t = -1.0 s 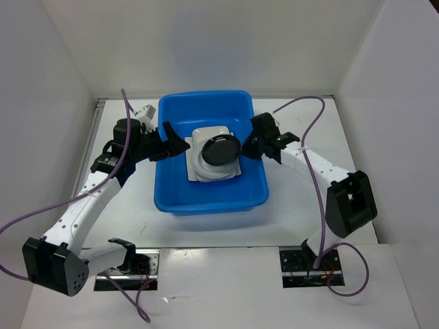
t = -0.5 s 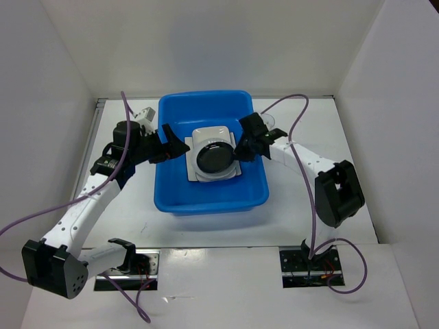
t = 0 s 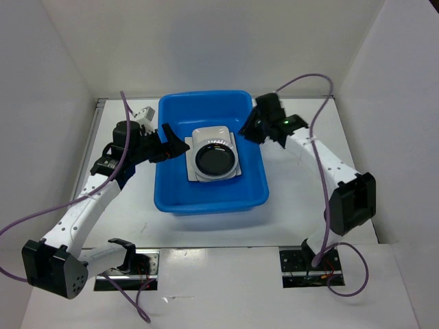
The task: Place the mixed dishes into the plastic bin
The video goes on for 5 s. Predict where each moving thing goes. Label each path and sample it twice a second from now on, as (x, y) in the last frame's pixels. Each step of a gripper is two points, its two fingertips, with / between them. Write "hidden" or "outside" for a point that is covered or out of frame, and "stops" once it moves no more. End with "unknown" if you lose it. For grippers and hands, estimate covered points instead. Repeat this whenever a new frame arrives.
clear plastic cup: hidden (265, 121) (265, 121) (265, 121) (256, 114) (224, 93) (220, 105) (230, 111) (233, 120) stops
robot's right gripper: (240, 133)/(246, 137) (275, 119)/(280, 123) (274, 122)/(278, 126) (272, 128)/(272, 128) (264, 111)/(264, 111) (231, 105)/(231, 105) (229, 107)/(229, 107) (240, 111)/(240, 111) (238, 121)/(240, 121) (232, 111)/(241, 114) (237, 100)/(254, 104)

